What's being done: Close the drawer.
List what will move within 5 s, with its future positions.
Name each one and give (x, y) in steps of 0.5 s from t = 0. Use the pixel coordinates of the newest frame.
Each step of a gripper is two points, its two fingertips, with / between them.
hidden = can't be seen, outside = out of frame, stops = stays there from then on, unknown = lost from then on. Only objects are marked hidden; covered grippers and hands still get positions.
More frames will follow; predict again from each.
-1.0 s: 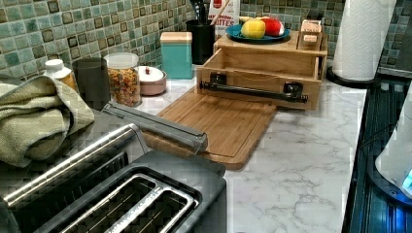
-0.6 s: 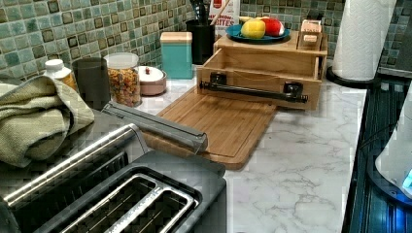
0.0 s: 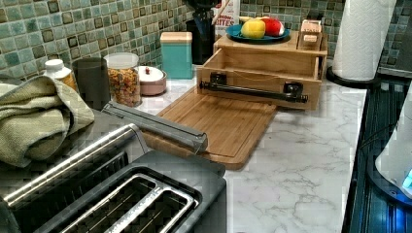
wooden drawer with black handle: (263, 77) (263, 77) (263, 77) (263, 77) (263, 77) (264, 73) (267, 67) (270, 61) (272, 57) stops
black robot gripper: (208, 42)/(205, 40) (217, 66)/(213, 64) (220, 89)/(217, 88) (225, 100)/(222, 98) (235, 103)/(232, 102) (241, 97)/(238, 96) (247, 88)/(244, 87) (252, 80)/(250, 78) (259, 71)/(256, 70) stops

